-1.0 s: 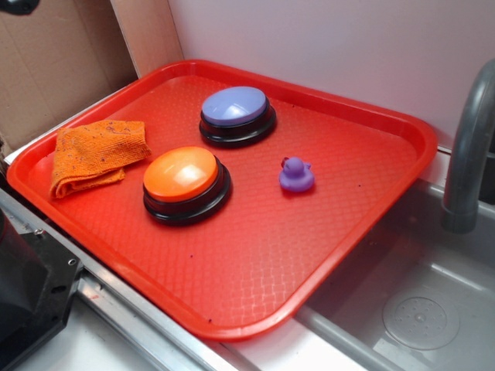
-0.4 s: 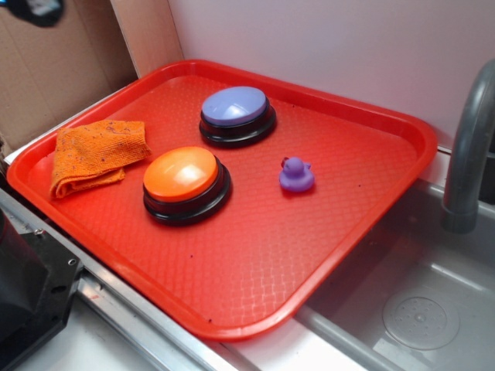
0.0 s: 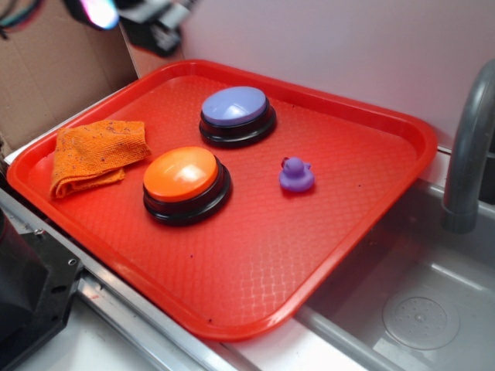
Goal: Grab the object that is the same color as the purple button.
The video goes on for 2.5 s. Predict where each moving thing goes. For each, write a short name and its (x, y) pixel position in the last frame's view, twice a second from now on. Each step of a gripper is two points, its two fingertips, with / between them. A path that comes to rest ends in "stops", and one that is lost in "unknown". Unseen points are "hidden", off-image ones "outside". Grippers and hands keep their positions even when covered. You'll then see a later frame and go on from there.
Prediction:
purple rubber duck: (296, 175) (296, 175) (296, 175) (296, 175) (282, 153) (268, 131)
robot's right gripper: (108, 31)/(156, 48) (225, 93)/(277, 115) (278, 138)/(322, 163) (284, 171)/(322, 200) (291, 173)/(321, 193) (250, 120)/(284, 133)

